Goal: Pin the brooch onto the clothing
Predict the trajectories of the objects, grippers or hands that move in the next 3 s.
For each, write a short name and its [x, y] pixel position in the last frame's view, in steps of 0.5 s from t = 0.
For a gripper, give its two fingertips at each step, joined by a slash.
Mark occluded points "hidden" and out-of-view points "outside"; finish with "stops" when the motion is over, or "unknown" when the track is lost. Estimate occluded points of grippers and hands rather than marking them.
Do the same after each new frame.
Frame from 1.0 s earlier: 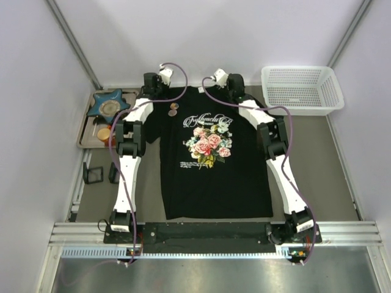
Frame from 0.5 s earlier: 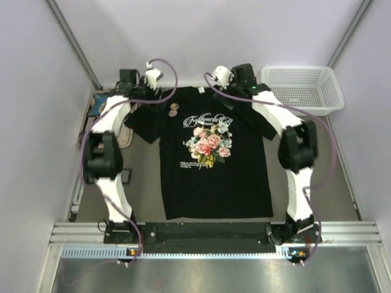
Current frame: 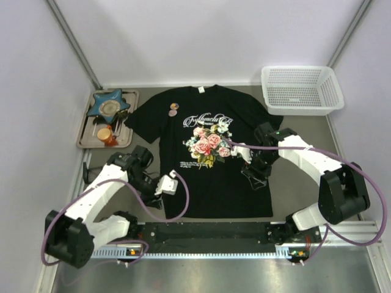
left gripper: [152, 205]/[161, 208] [160, 215]/[169, 218] [161, 215]/[170, 218] [159, 214]/[169, 219] [157, 215]/[164, 219] [154, 216]/[159, 219] [152, 217]/[155, 219]
right gripper: [254, 189]/[266, 184] [255, 193]/[265, 186] [257, 192]/[265, 185] [258, 191]/[266, 185] [261, 191]/[267, 186] [264, 191]/[269, 188] [266, 192]/[270, 189]

